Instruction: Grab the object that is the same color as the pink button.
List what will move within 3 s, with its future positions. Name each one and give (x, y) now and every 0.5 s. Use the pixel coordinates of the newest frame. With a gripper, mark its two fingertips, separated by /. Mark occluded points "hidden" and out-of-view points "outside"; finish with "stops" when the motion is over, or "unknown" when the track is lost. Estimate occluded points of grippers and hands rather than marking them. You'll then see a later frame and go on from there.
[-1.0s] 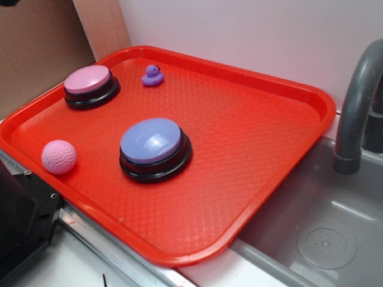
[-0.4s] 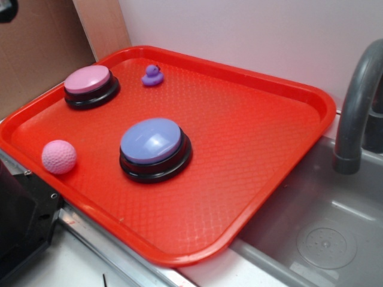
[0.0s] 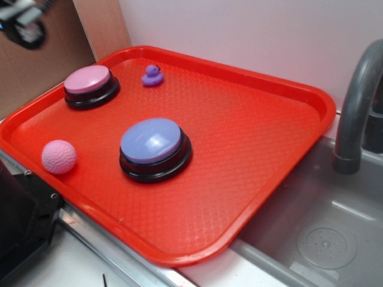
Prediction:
pink golf ball: (59, 157) (59, 157) (59, 157) (59, 157) (62, 161) (62, 137) (74, 76)
robot's right gripper: (11, 30)/(38, 45) (72, 91)/(96, 111) (35, 113)/(57, 133) (40, 135)/(62, 153) (54, 150)/(74, 168) (55, 150)/(68, 161) (78, 70)/(89, 77)

